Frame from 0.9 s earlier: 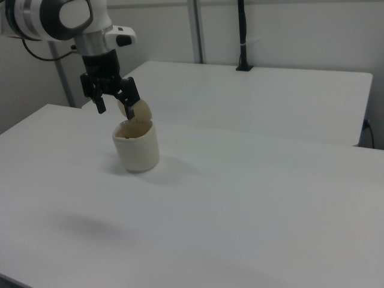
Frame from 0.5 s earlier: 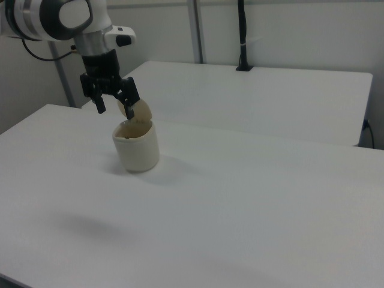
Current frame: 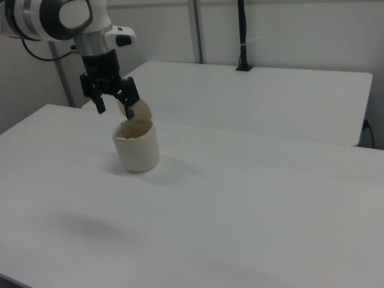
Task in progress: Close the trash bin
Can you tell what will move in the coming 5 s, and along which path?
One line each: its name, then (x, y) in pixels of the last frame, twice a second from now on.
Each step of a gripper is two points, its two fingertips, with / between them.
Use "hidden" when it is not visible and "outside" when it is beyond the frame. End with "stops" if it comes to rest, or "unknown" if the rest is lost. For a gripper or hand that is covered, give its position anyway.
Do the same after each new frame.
cream trash bin lid: (134, 110) (134, 110) (134, 110) (134, 110) (134, 110) (134, 112) (133, 114) (133, 120) (133, 126) stops
gripper: (131, 118)/(105, 113) (136, 115)/(109, 114) (125, 104)/(123, 104) (127, 91)/(126, 91) (131, 85)/(131, 85) (132, 93)/(132, 92) (134, 107)/(134, 107) (130, 123)/(130, 123) (129, 134)/(129, 134) (130, 135)/(130, 134) (122, 117)/(121, 116)

